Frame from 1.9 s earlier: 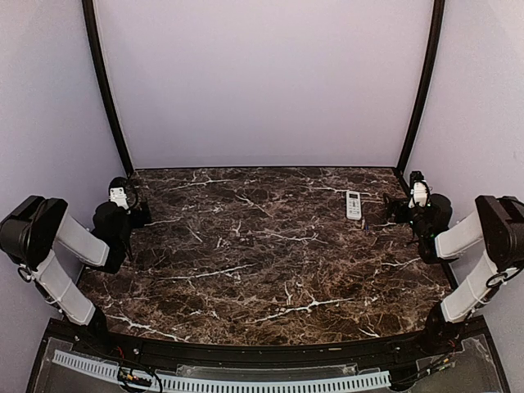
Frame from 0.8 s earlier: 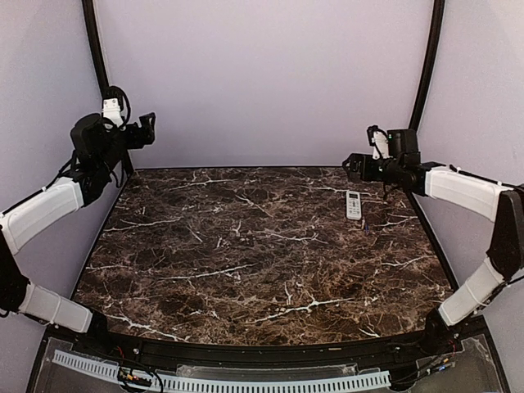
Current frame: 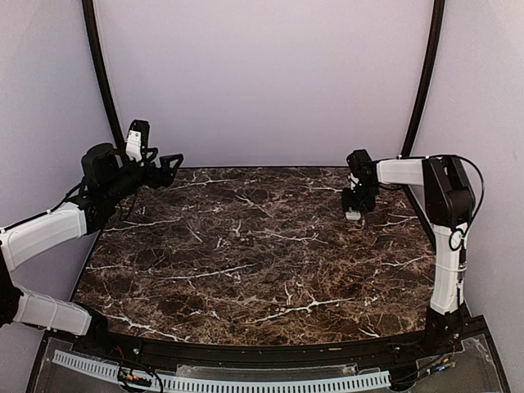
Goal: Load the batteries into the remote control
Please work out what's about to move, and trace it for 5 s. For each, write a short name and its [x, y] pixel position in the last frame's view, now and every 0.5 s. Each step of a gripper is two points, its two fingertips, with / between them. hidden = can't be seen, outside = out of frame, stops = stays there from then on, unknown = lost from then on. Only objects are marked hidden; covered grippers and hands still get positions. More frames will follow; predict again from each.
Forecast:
white remote control: [353, 205] [331, 198] [277, 225] [240, 245] [234, 247] [226, 240] [228, 210] [221, 194] [217, 187] [218, 186] [219, 191]
gray battery cover: hidden hidden hidden hidden hidden hidden [235, 201] [224, 190] [218, 183] [219, 181] [220, 186]
robot's left gripper: [158, 151]/[182, 158] [169, 156]/[190, 169] [226, 217]/[228, 248] [221, 229]/[220, 256] [220, 233]/[220, 244] [219, 235]/[220, 244] [219, 212]/[222, 220] [213, 211]/[214, 217] [213, 207]/[213, 212] [213, 205]/[213, 210] [213, 210]/[213, 216]
robot's right gripper: [345, 209]/[359, 209] [333, 210]/[344, 210] [269, 230]/[277, 224] [239, 252]/[246, 243] [237, 256]/[244, 247] [230, 252]/[242, 233] [263, 185]/[273, 148] [231, 221]/[234, 199] [218, 208]/[218, 201] [214, 210]/[214, 203] [217, 216]/[217, 212]

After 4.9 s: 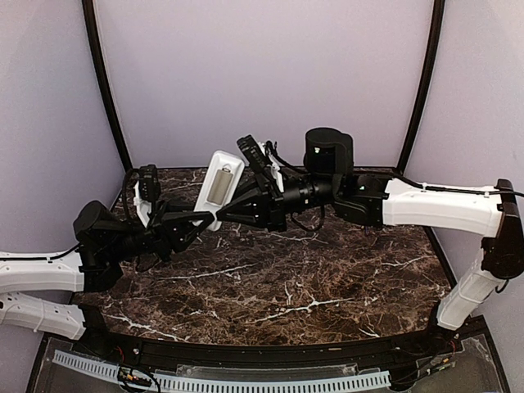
white remote control: [219, 191] [219, 189] [219, 190] [221, 203] [222, 204] [223, 203] [222, 203] [222, 205] stops
gray battery cover: [220, 186] [220, 184] [220, 185] [220, 198] [220, 199] [221, 199] [223, 199] [224, 200] stops
robot's left gripper: [213, 209]/[213, 215] [215, 208]/[214, 214] [215, 208]/[215, 213] [228, 213]/[229, 230] [230, 220]/[230, 235] [231, 227]/[230, 235] [229, 221]/[231, 226] [225, 228]/[228, 232] stops
robot's right gripper: [217, 214]/[216, 211] [215, 211]/[215, 203] [216, 210]/[215, 205] [224, 225]/[225, 220] [229, 226]/[229, 221] [229, 225]/[229, 220] [253, 214]/[256, 187] [228, 207]/[231, 173] [222, 204]/[224, 181] [218, 199]/[220, 180] [222, 202]/[223, 185]

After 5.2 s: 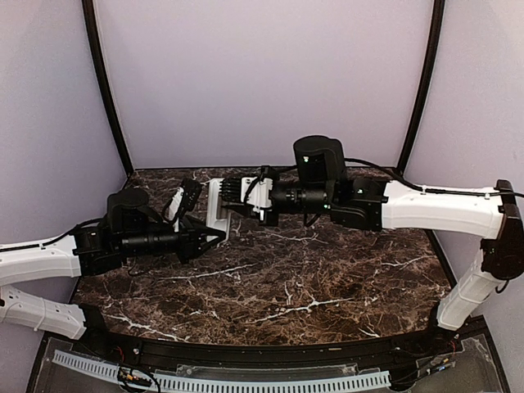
white remote control: [219, 210] [216, 220] [214, 209] [214, 205] [213, 205] [211, 205] [207, 213] [202, 212] [209, 207] [217, 208] [229, 218]
gray battery cover: [223, 205] [220, 215] [218, 203] [219, 200] [218, 201] [217, 201] [214, 209] hidden [266, 270] [297, 262] [314, 258]
robot's left gripper: [221, 231]/[224, 235] [215, 237]/[219, 241] [211, 223]/[216, 226] [213, 224]/[218, 228] [214, 225]/[219, 229] [213, 225]/[218, 228] [207, 231]/[212, 235] [198, 228]/[204, 232] [204, 225]/[209, 229] [213, 228]/[218, 232] [224, 240]/[226, 246]
robot's right gripper: [222, 207]/[223, 192] [227, 221]/[227, 206] [237, 251]/[236, 234] [225, 221]/[227, 187] [220, 217]/[222, 184] [219, 216]/[220, 187] [217, 227]/[217, 200] [227, 256]/[227, 230] [242, 252]/[244, 227] [252, 235]/[260, 208] [250, 214]/[253, 177]

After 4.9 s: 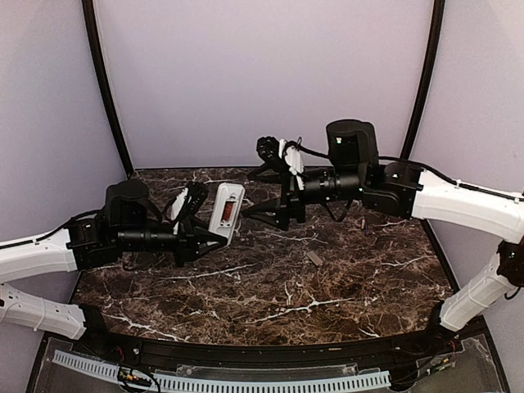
white remote control: [226, 214] [243, 235] [245, 238] [244, 241] [242, 246] [248, 268] [256, 296] [258, 305] stops
robot's left gripper: [223, 235]/[226, 241] [236, 254]/[238, 259] [237, 261]/[239, 265] [236, 263]/[238, 267] [236, 265]/[238, 269] [219, 231]/[231, 254] [173, 209]/[199, 219] [167, 207]/[195, 216] [170, 205]/[197, 216] [175, 206]/[200, 216] [177, 208]/[201, 216]
robot's right gripper: [244, 213]/[248, 179] [263, 239]/[252, 192] [265, 255]/[242, 225] [252, 248]/[235, 231] [254, 248]/[239, 234] [260, 264]/[249, 246] [260, 307]/[260, 291] [260, 316]/[262, 300] [263, 318]/[267, 294] [253, 294]/[266, 268] [272, 325]/[278, 319]

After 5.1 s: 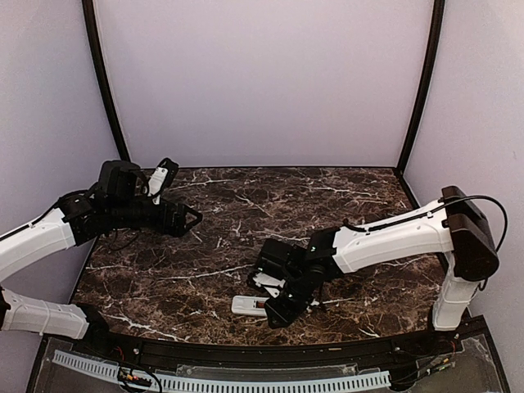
robot's right gripper: [271, 325]/[278, 320] [283, 319]/[289, 315] [284, 305]/[290, 300] [288, 288]/[294, 283] [357, 210]/[365, 210] [365, 222]/[372, 222] [367, 230]/[373, 230] [370, 229]/[371, 229] [363, 215]/[364, 215] [271, 265]/[270, 264] [259, 295]/[259, 294]

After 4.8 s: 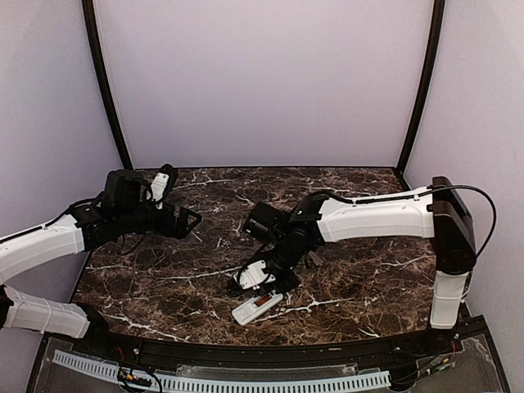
robot's right gripper: [262, 293]/[261, 292] [263, 295]/[262, 294] [264, 299]/[262, 297] [265, 300]/[261, 295] [262, 299]/[257, 292] [265, 302]/[259, 295] [264, 301]/[259, 295] [259, 291]/[253, 283] [306, 175]/[315, 168] [358, 197]/[370, 197] [358, 217]/[369, 217]

